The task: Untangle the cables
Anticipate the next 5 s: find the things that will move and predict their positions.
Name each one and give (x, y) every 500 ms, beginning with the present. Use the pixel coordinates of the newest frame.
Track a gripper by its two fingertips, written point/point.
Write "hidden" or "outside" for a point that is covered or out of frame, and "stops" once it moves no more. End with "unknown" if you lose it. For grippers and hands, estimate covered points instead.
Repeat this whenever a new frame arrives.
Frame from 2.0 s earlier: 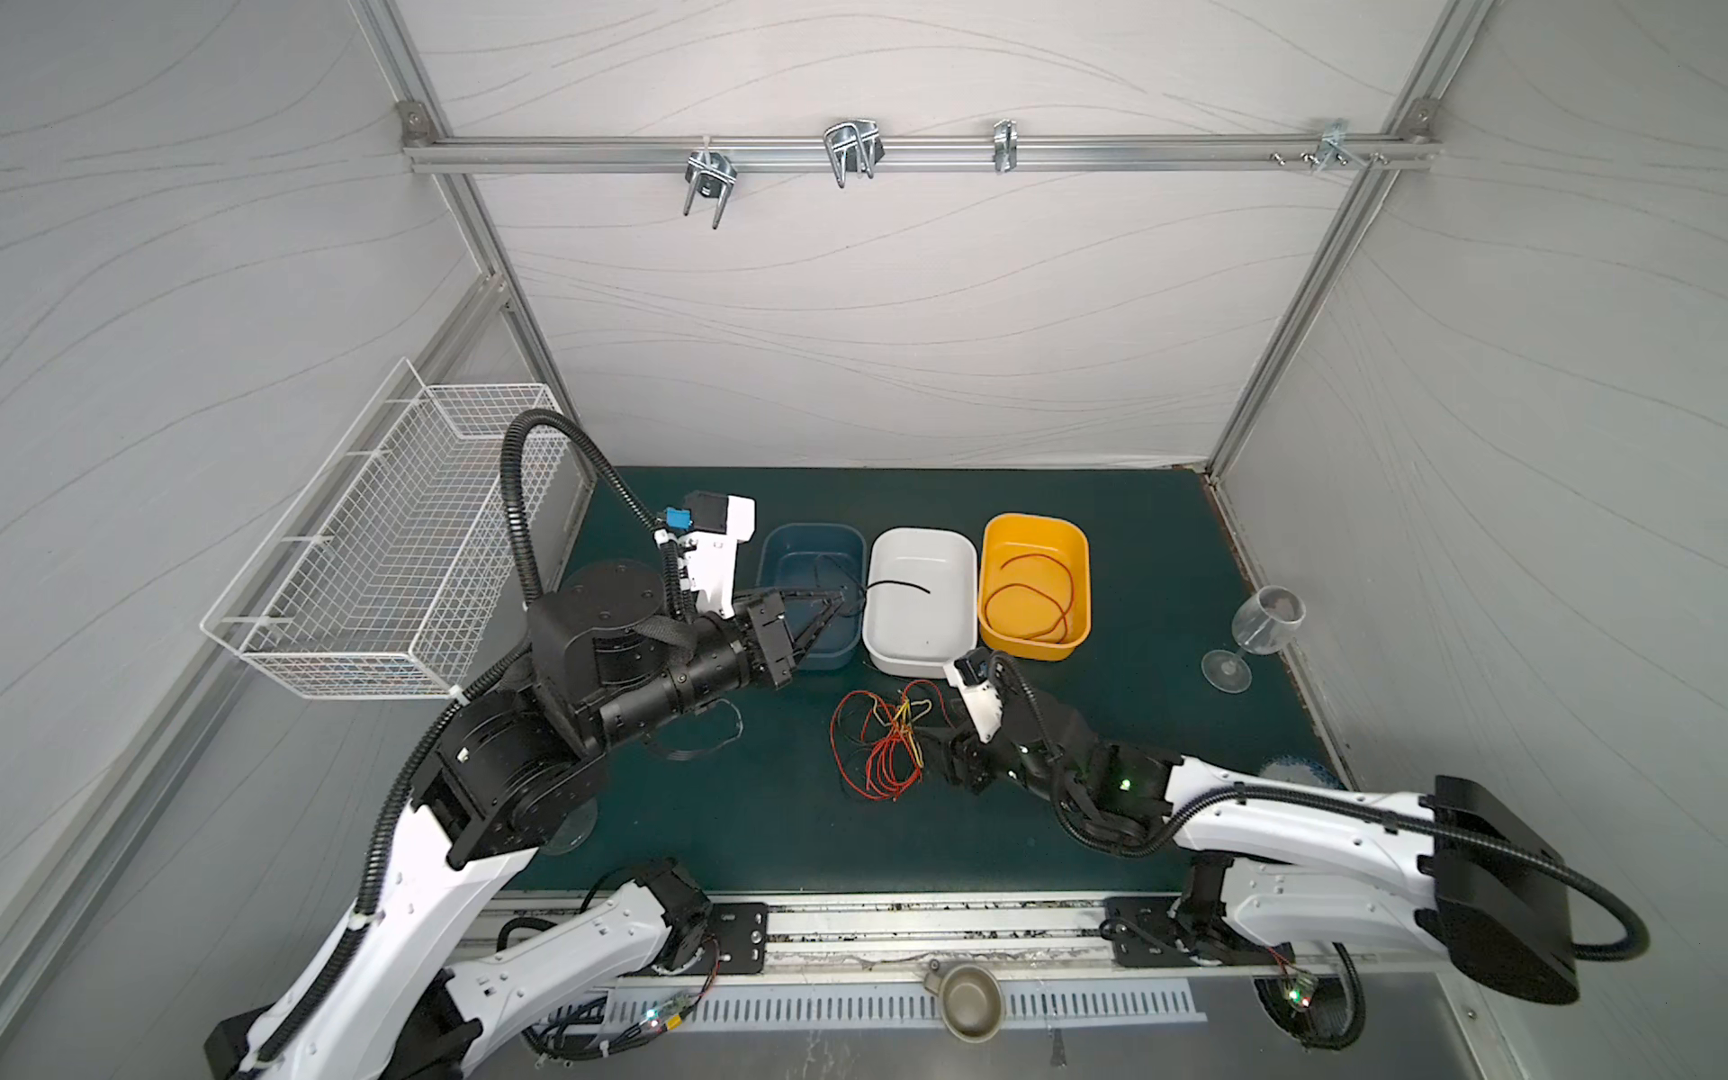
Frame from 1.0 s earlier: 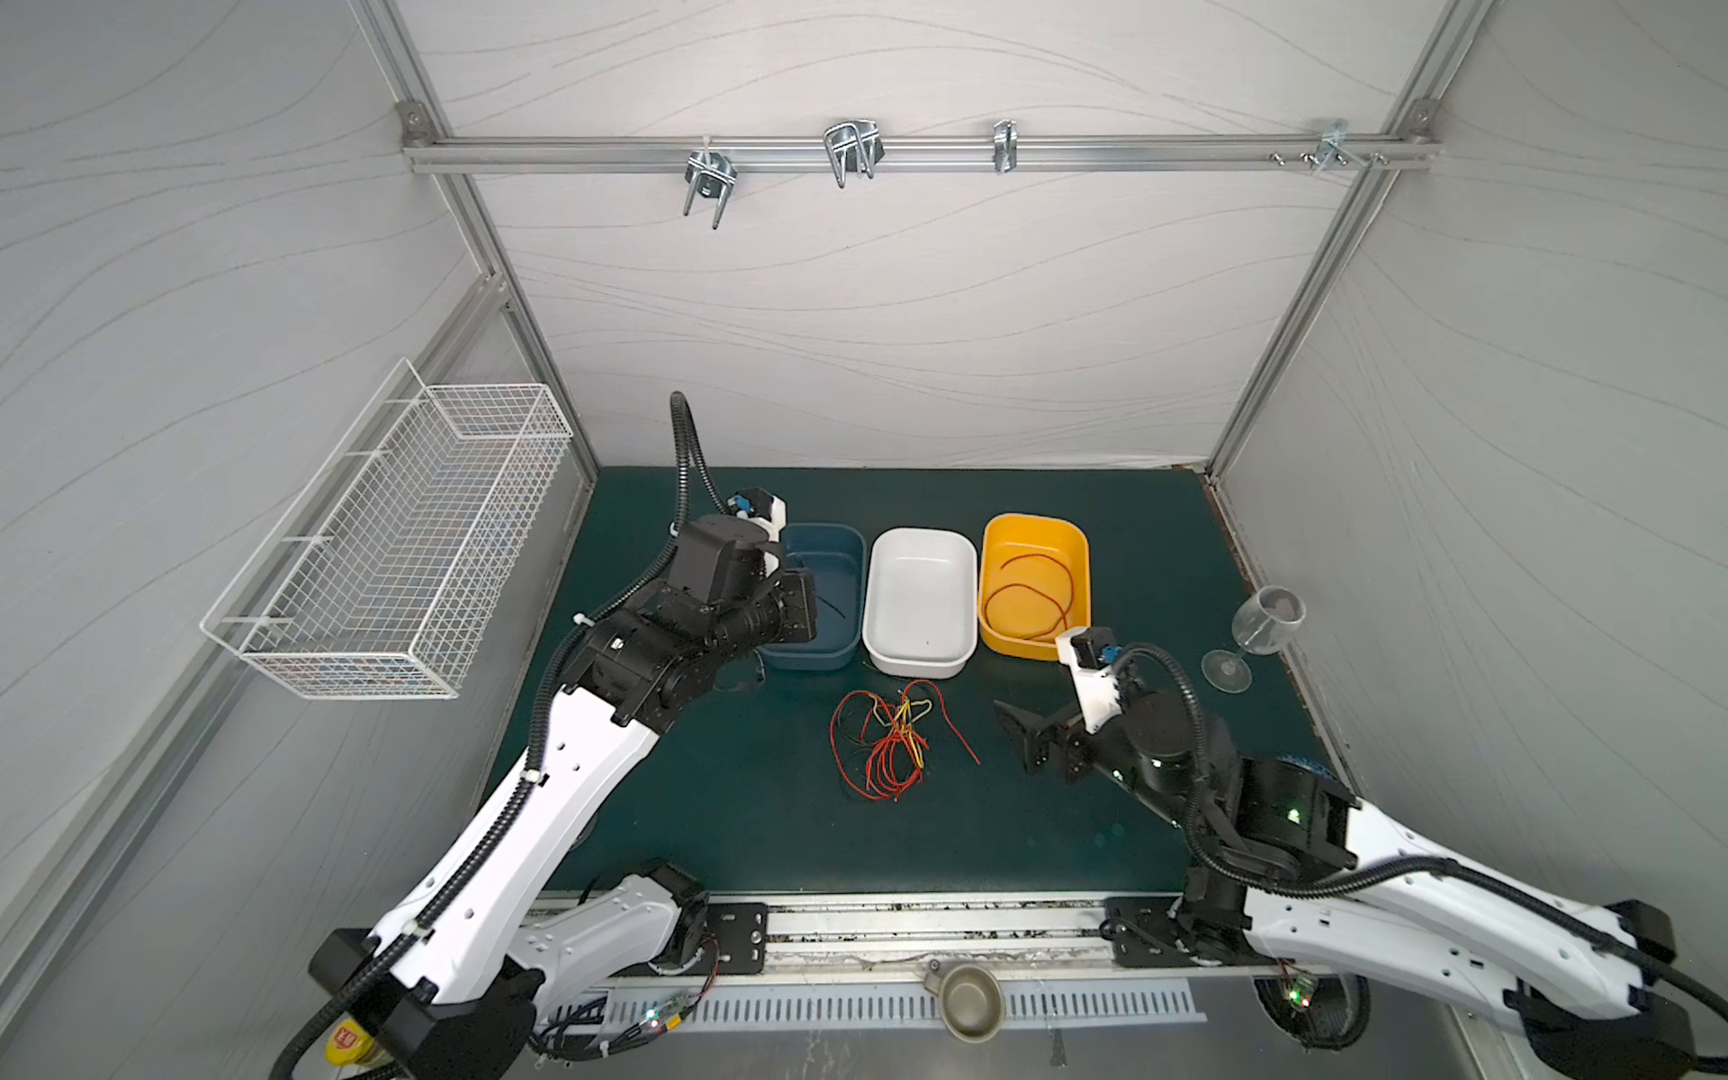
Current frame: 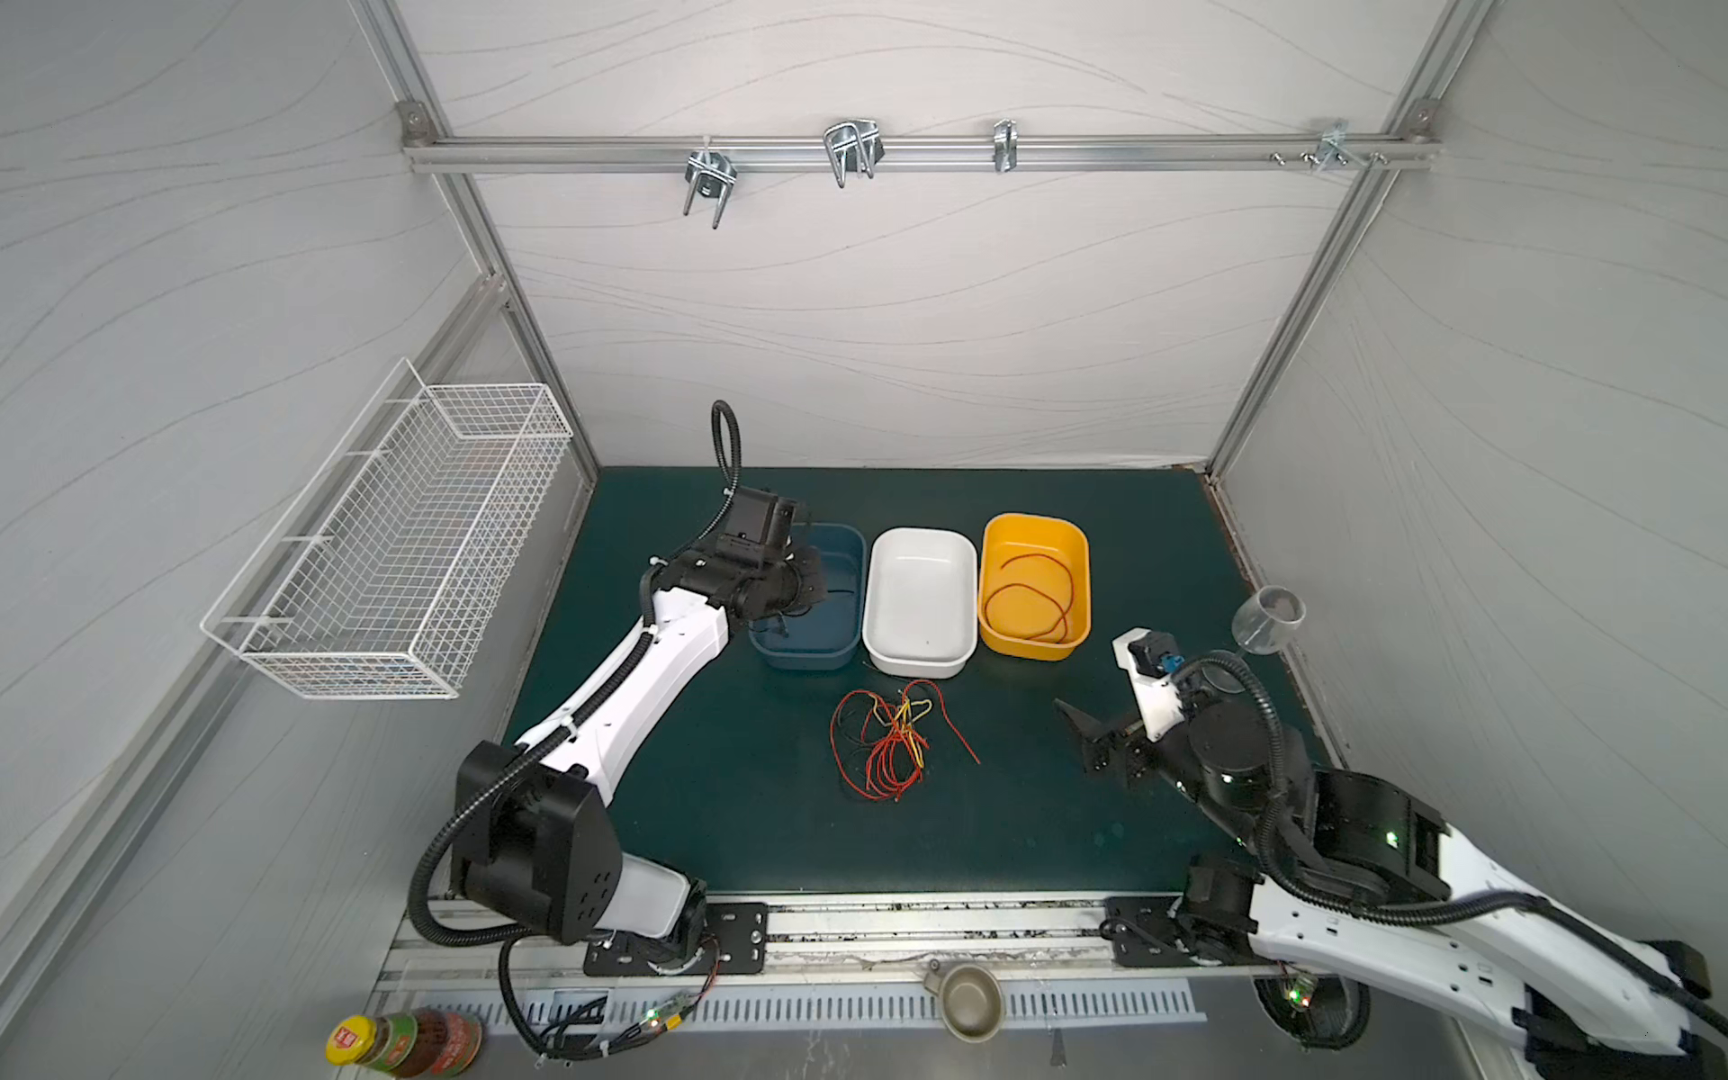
left gripper: (821, 586)/(821, 594) (818, 586)/(818, 594) (817, 592)/(817, 600) (816, 597)/(816, 605) (821, 601)/(817, 611) (831, 606)/(811, 626) (826, 596)/(804, 617) (822, 594)/(800, 616) (822, 583)/(804, 608) (811, 593)/(803, 626) (791, 643)/(791, 679)
right gripper: (1056, 699)/(1091, 764) (1075, 707)/(1110, 775) (1072, 709)/(1108, 775) (1069, 710)/(1107, 775) (1069, 710)/(1107, 775) (1069, 710)/(1107, 775) (1069, 710)/(1107, 775) (1066, 712)/(1104, 777) (1041, 720)/(1077, 780) (974, 717)/(1001, 768) (912, 704)/(926, 749)

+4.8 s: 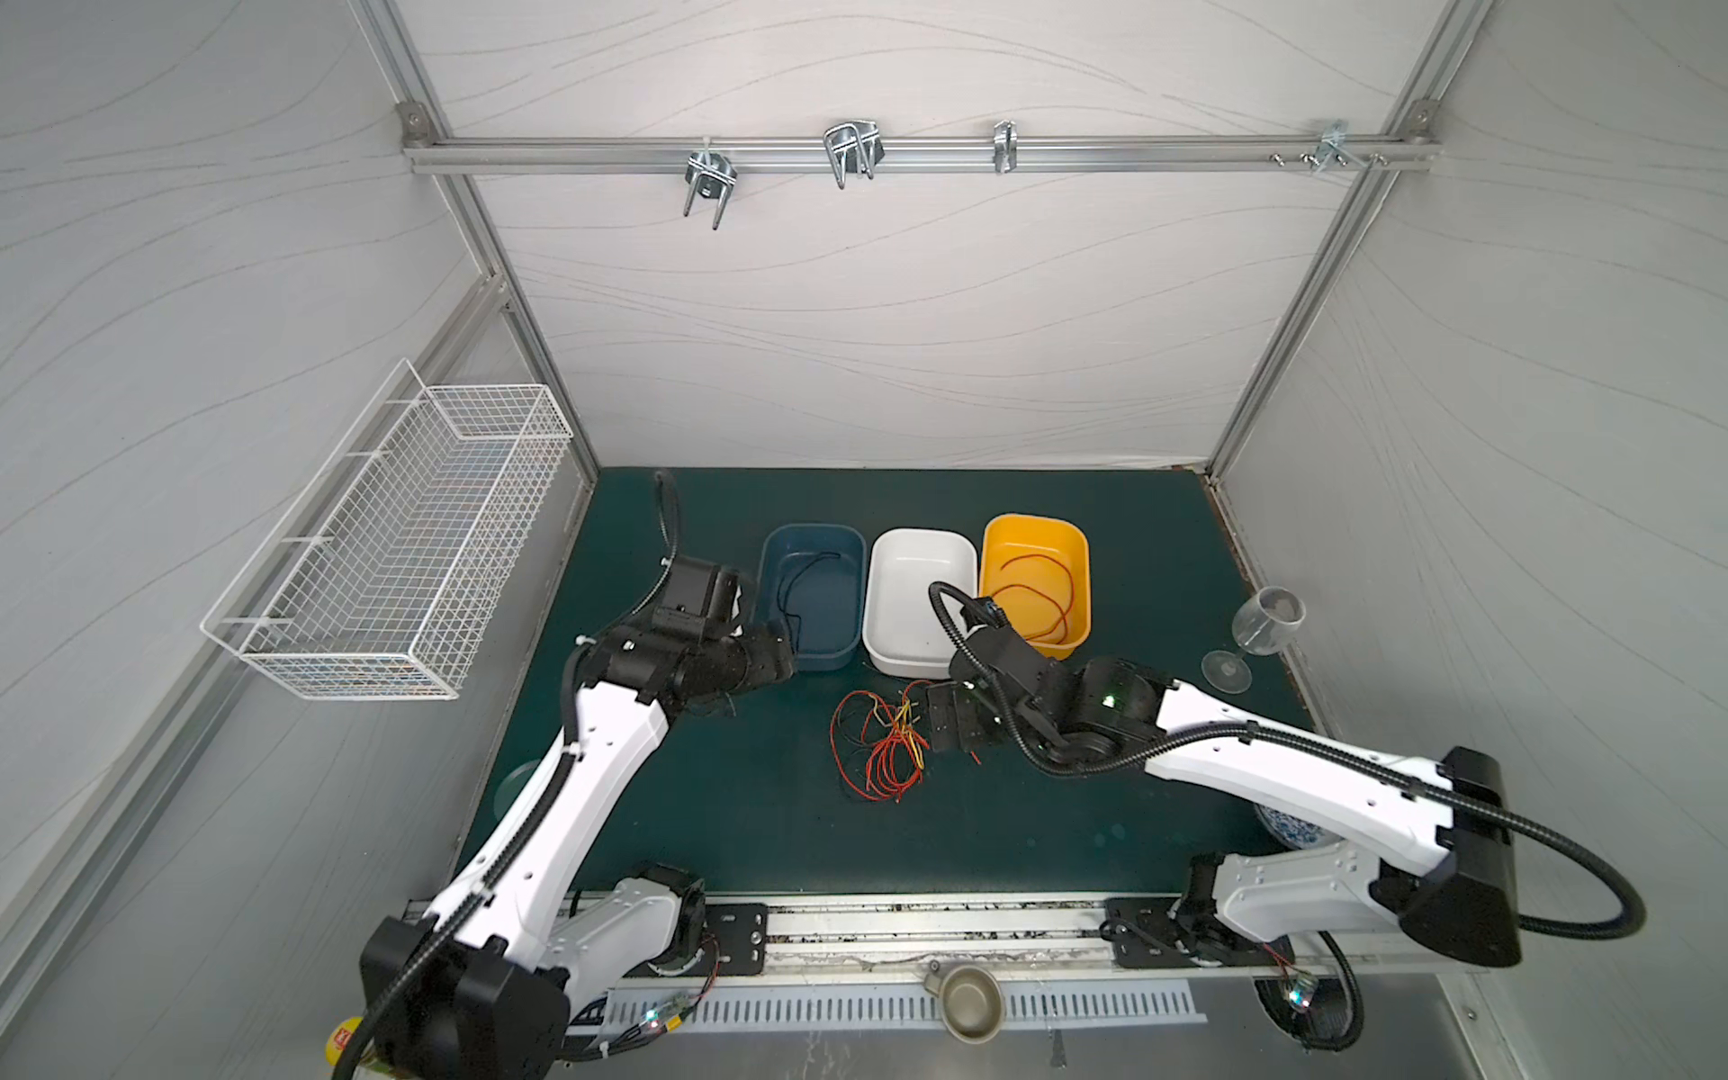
left gripper: (796, 632)/(796, 670) (783, 659)/(783, 694) (780, 667)/(780, 705) (780, 667)/(780, 705) (783, 667)/(783, 705) (818, 684)/(818, 716) (853, 701)/(853, 727) (861, 713)/(861, 737) (851, 726)/(851, 737) (840, 726)/(840, 734) (835, 729)/(835, 737)
right gripper: (921, 702)/(934, 751) (898, 707)/(914, 746) (888, 707)/(907, 734) (891, 713)/(907, 732) (896, 718)/(902, 724) (895, 701)/(900, 708) (894, 684)/(897, 692) (904, 670)/(907, 678) (921, 672)/(923, 680) (918, 688)/(921, 697) (934, 691)/(936, 699)

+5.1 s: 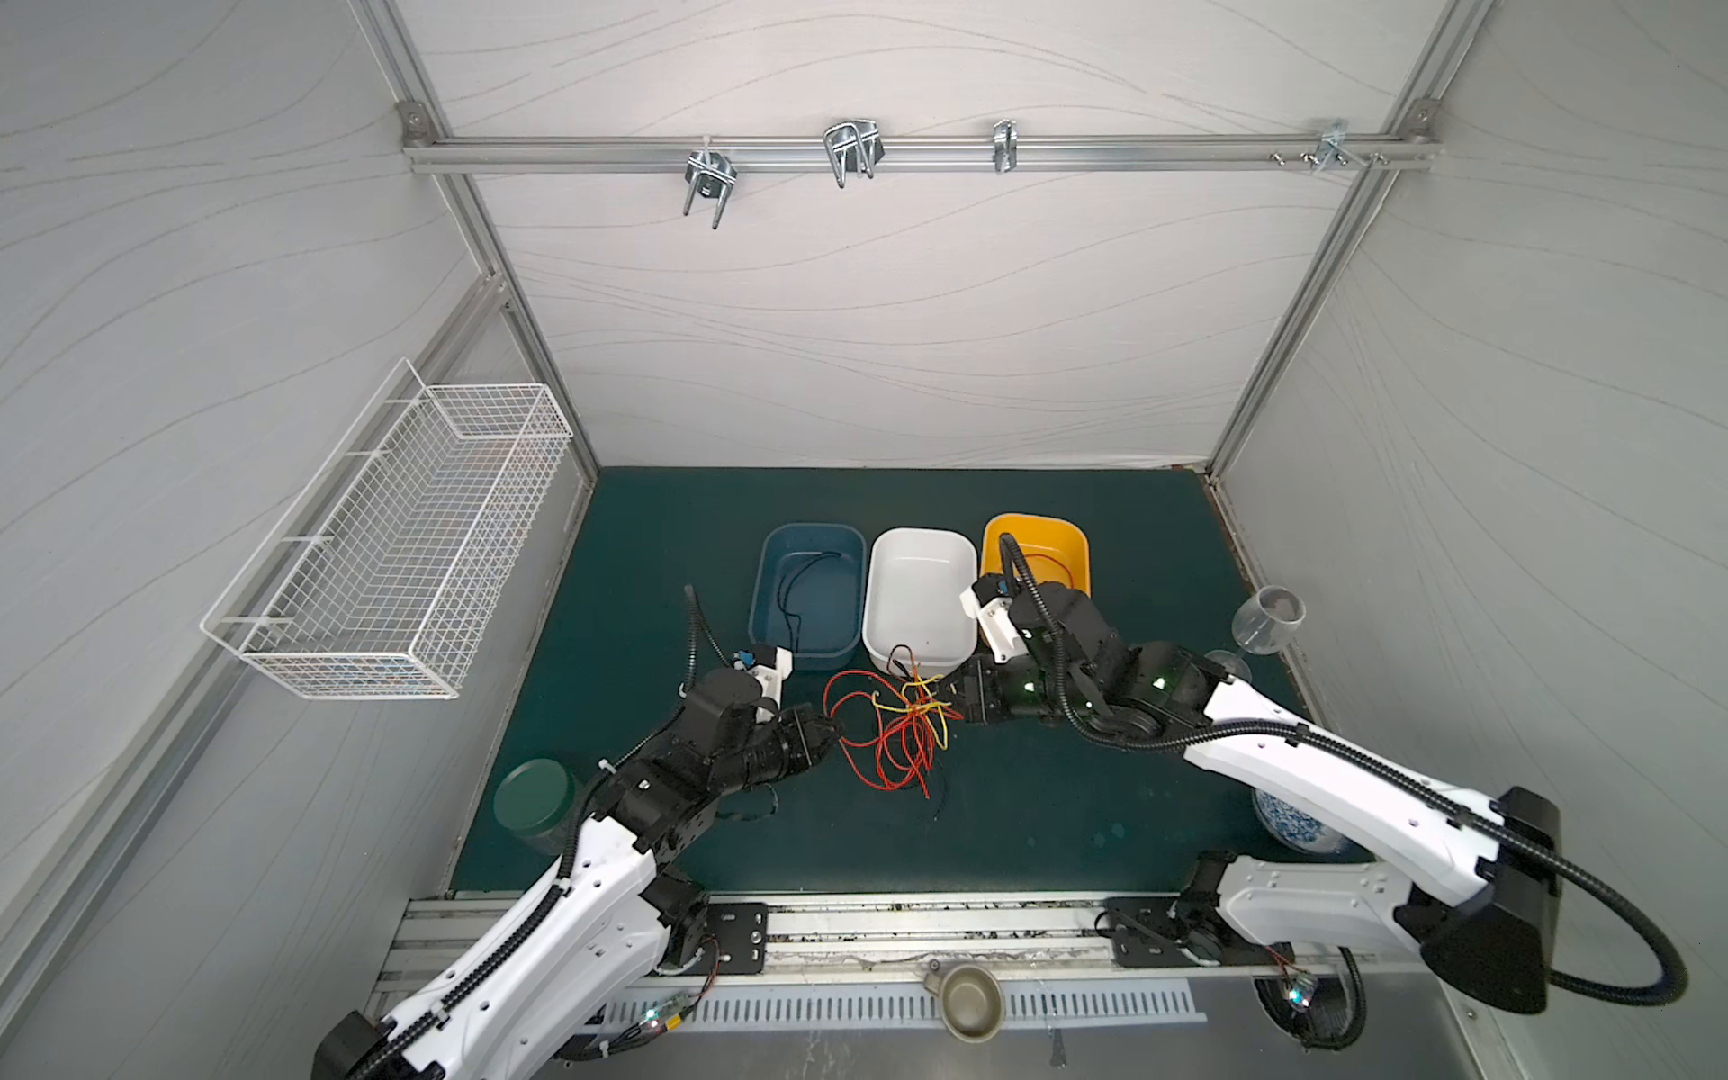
red cable: (894, 732) (899, 726) (878, 716) (854, 705) (898, 731) (928, 740) (937, 737) (937, 726) (950, 700) (967, 671) (981, 648)
red cable: (867, 729) (864, 732) (839, 716) (815, 693) (868, 714) (907, 723) (919, 734) (923, 743) (937, 749) (953, 753) (966, 756)
red cable: (913, 721) (945, 718) (971, 727) (994, 743) stops
yellow cable: (918, 705) (975, 710) (998, 722) (1020, 729) stops
left gripper: (834, 729)/(834, 737) (832, 732)/(832, 740) (804, 720)/(804, 728) (785, 702)/(785, 710) (835, 713)/(835, 721) (875, 713)/(875, 721) (889, 715)/(889, 723) (893, 713)/(893, 721) (902, 723)/(901, 737) (912, 735)/(910, 756) (921, 743)/(918, 770)
right gripper: (937, 691)/(940, 699) (1004, 697)/(1007, 705) (1032, 715)/(1034, 723) (1048, 719)/(1051, 731) (1026, 683)/(1031, 710) (975, 693)/(980, 719) (948, 690)/(953, 708) (975, 687)/(978, 696) (994, 663)/(996, 670) (1012, 633)/(1013, 640) (1026, 611)/(1026, 617)

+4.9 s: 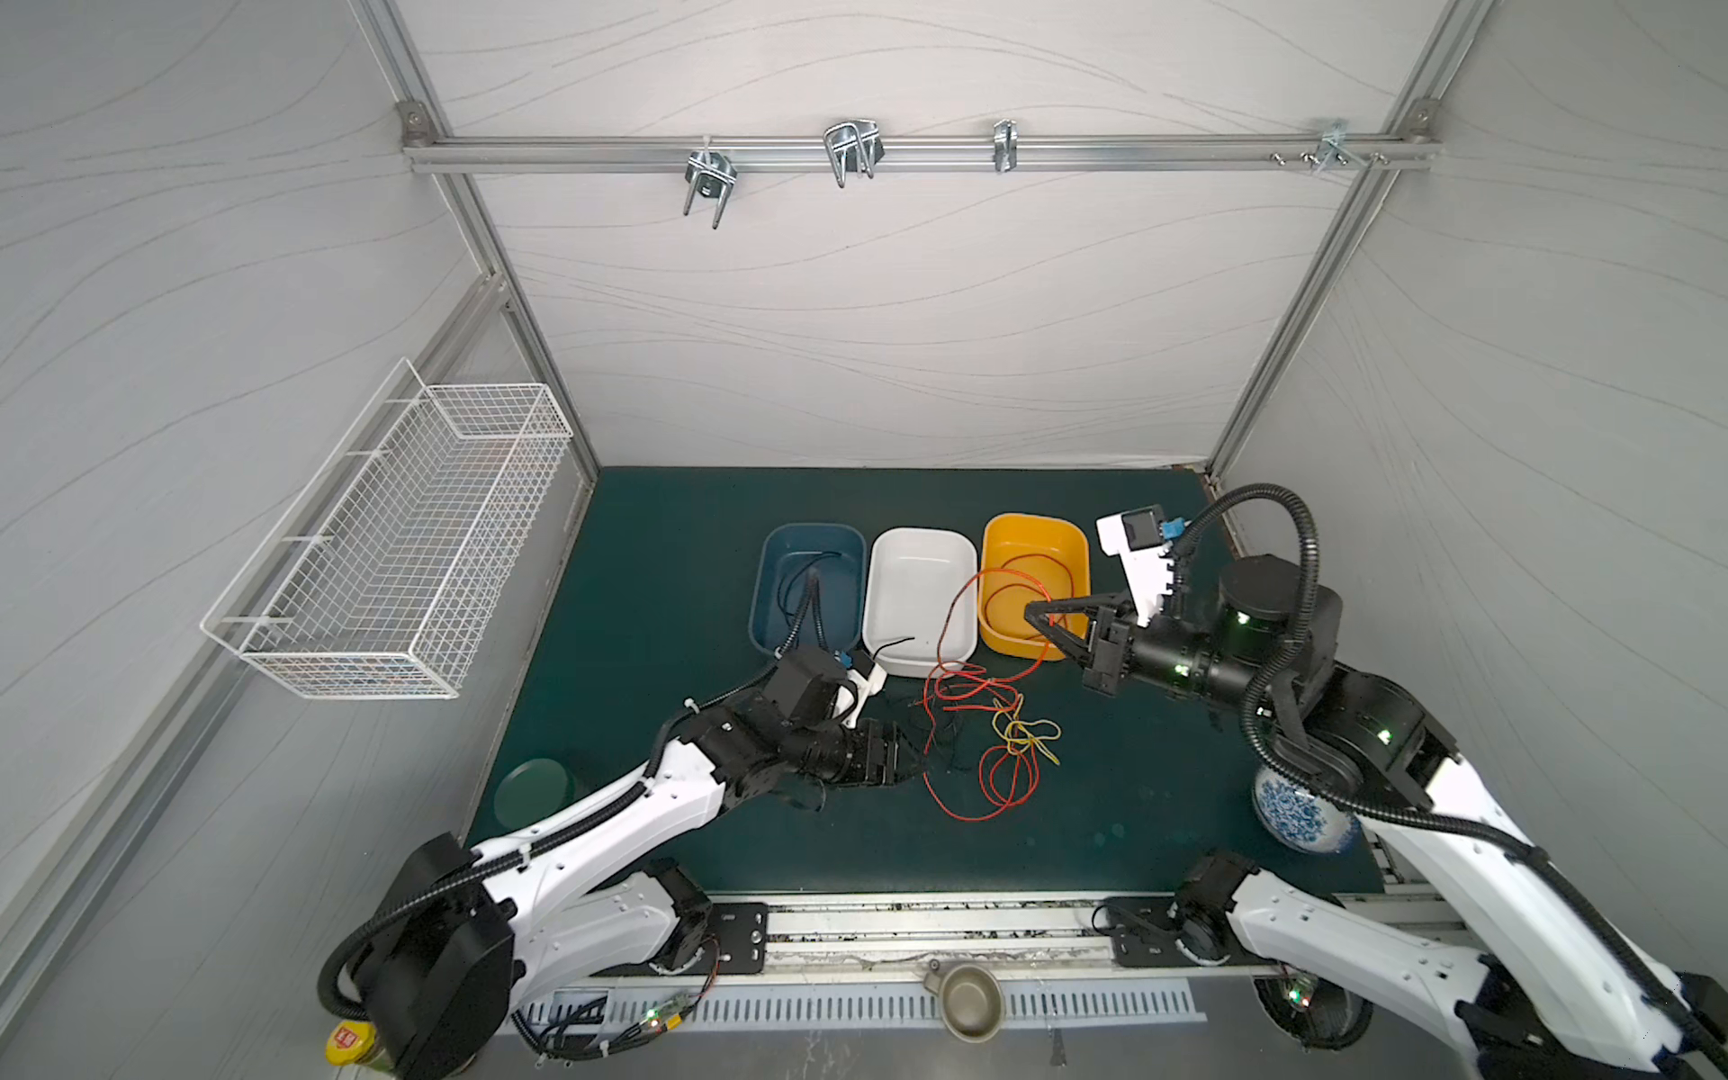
red cable: (980, 648) (985, 650) (990, 653) (989, 653) (999, 654) (1037, 661) (1053, 683) (1068, 705) (1070, 694) (1053, 632) (1029, 607)
red cable: (967, 756) (965, 757) (964, 758) (960, 762) (951, 766) (922, 763) (874, 756) (825, 749) (790, 748) (772, 756) (772, 756)
left gripper: (921, 745)/(918, 772) (922, 737)/(920, 764) (923, 728)/(923, 755) (924, 727)/(924, 744) (913, 733)/(913, 741) (886, 736)/(886, 744) (845, 729)/(845, 737) (805, 722)/(805, 730) (772, 721)/(772, 729) (751, 729)/(751, 737) (751, 729)/(751, 737)
right gripper: (1026, 610)/(1026, 616) (1027, 615)/(1027, 621) (1028, 620)/(1028, 625) (1027, 625)/(1027, 630) (1042, 628)/(1042, 634) (1099, 629)/(1099, 637) (1110, 655)/(1110, 663) (1122, 681)/(1122, 689) (1122, 674)/(1122, 682) (1107, 618)/(1107, 626) (1042, 570)/(1042, 575)

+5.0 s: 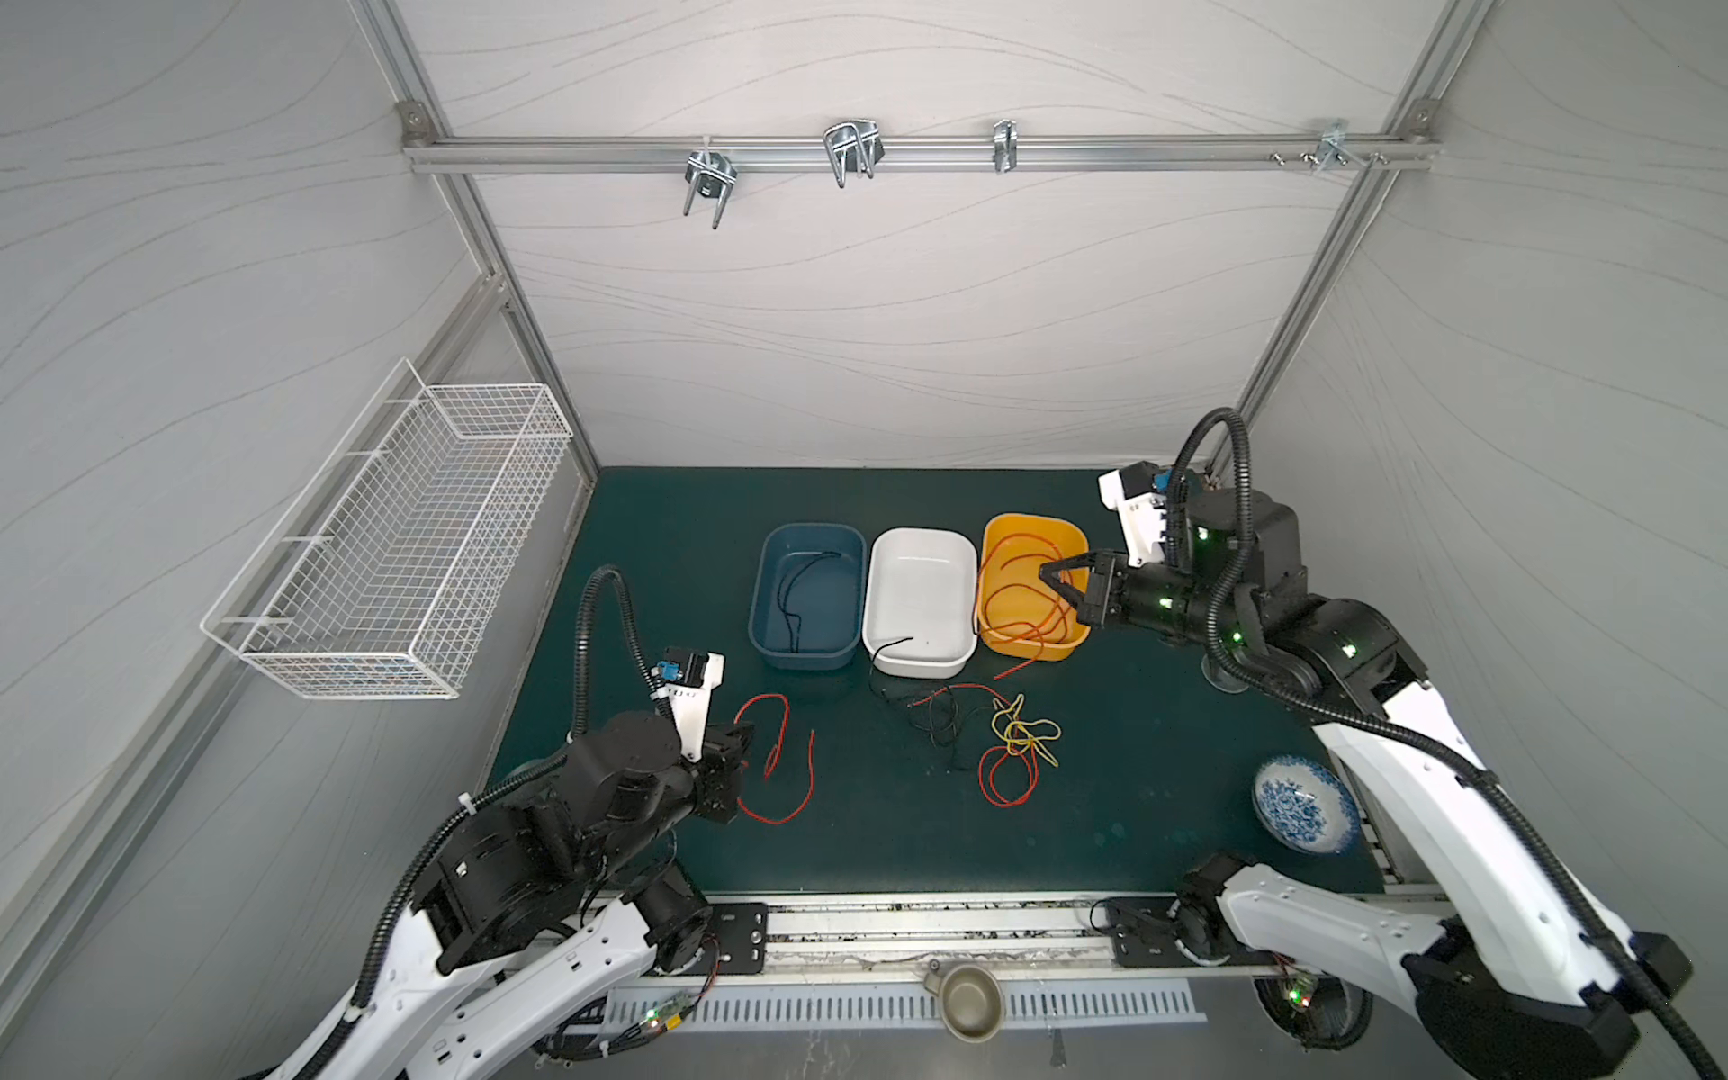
red cable: (1029, 607) (1031, 570) (1031, 565) (1027, 577) (1026, 586) stops
red cable: (772, 756) (772, 756) (772, 756) (772, 756) (772, 756) (772, 756) (772, 756) (772, 756) (794, 742) (883, 640) (970, 576)
left gripper: (751, 729)/(751, 737) (751, 729)/(751, 737) (751, 729)/(751, 737) (751, 729)/(751, 737) (751, 729)/(751, 737) (751, 729)/(751, 737) (751, 729)/(751, 737) (751, 729)/(751, 737) (775, 702)/(775, 710) (870, 595)/(870, 603) (964, 530)/(964, 538)
right gripper: (1042, 570)/(1042, 575) (1064, 526)/(1064, 535) (1064, 522)/(1064, 530) (1053, 545)/(1053, 553) (1051, 556)/(1052, 566) (1052, 562)/(1054, 574) (1053, 564)/(1058, 583) (1058, 580)/(1069, 607) (1053, 632)/(1072, 664) (1095, 677)/(1116, 724) (1146, 708)/(1167, 772)

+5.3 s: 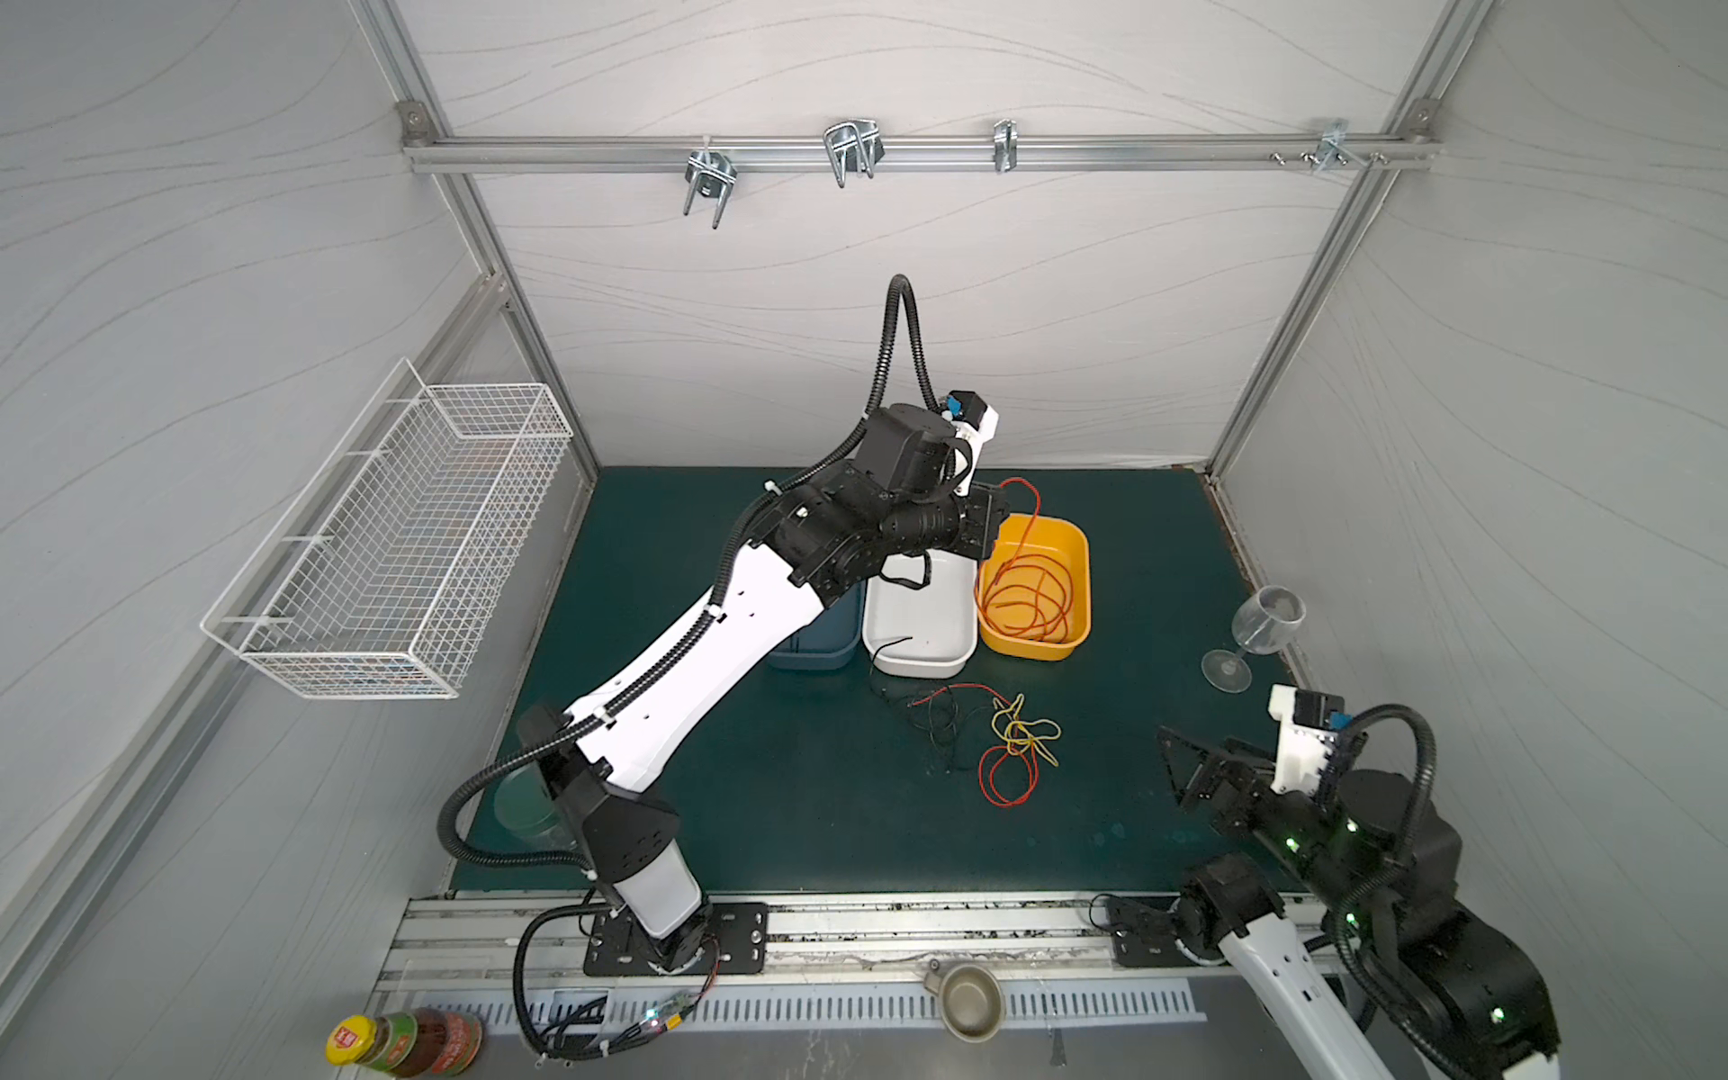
red cable: (1015, 553) (1022, 570) (1029, 586) stops
left gripper: (1004, 510)/(1004, 518) (1023, 528)/(1021, 535) (1042, 545)/(1037, 551) (1041, 569)/(1034, 575) (1040, 589)/(1026, 593) (1039, 580)/(1004, 584) (1009, 568)/(983, 584) (900, 645)/(889, 692) (845, 687)/(834, 737) (819, 701)/(811, 753) (821, 699)/(813, 751)
right gripper: (1161, 726)/(1180, 799) (1166, 726)/(1184, 803) (1172, 726)/(1188, 807) (1173, 728)/(1190, 809) (1175, 729)/(1191, 810) (1175, 729)/(1191, 810) (1167, 721)/(1186, 801) (1126, 684)/(1155, 754) (1059, 685)/(1083, 735) (1001, 700)/(1017, 739) (996, 702)/(1015, 737)

